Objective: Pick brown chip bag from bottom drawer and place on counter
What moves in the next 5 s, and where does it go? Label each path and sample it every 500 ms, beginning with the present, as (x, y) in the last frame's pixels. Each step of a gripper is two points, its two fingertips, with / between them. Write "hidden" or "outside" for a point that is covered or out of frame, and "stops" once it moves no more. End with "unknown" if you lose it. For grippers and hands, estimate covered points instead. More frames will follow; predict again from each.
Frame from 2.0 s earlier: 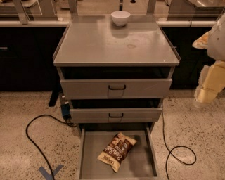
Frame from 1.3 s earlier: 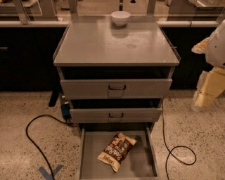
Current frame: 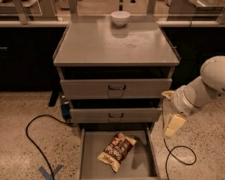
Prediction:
robot gripper with yellow fingers: (166, 137)/(162, 94) (159, 143)/(156, 102) (148, 155)/(147, 116) (141, 163)/(142, 125) (140, 166)/(142, 129) (130, 170)/(135, 135) (118, 171)/(127, 140) (116, 169)/(126, 139) (115, 169)/(125, 140) (115, 169)/(125, 140) (114, 166)/(123, 139)

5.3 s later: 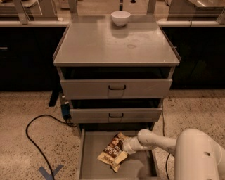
brown chip bag: (117, 152) (117, 152) (117, 152) (117, 152) (117, 152) (116, 152) (115, 153) (114, 152) (113, 149) (113, 145) (116, 146)
robot gripper with yellow fingers: (114, 165)/(121, 139) (115, 163)/(121, 137) (116, 161)/(121, 135) (117, 160)/(120, 135) (118, 162)/(120, 137) (118, 159)/(120, 139) (117, 157)/(119, 141) (117, 154)/(119, 141) (118, 150)/(119, 139) (118, 146)/(119, 136) (122, 147)/(124, 137)

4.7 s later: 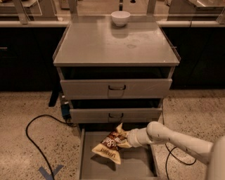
brown chip bag: (112, 144) (118, 147) (119, 143) (118, 130) (117, 108) (116, 107) (114, 98) (103, 77) (96, 57) (102, 39) (107, 24)
robot gripper with yellow fingers: (118, 145)/(119, 135) (124, 148)/(126, 138) (126, 144)/(128, 134) (127, 131)/(128, 120) (127, 108)/(129, 97) (126, 107)/(128, 96) (123, 98)/(126, 86) (115, 77)/(117, 63) (109, 58)/(111, 41) (114, 41)/(118, 25) (117, 26)/(123, 12)

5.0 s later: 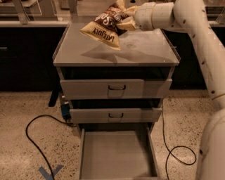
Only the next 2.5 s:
brown chip bag: (107, 24) (112, 26) (117, 33) stops
robot gripper with yellow fingers: (117, 26)/(123, 12) (120, 27)/(126, 16) (124, 34)/(131, 24) stops

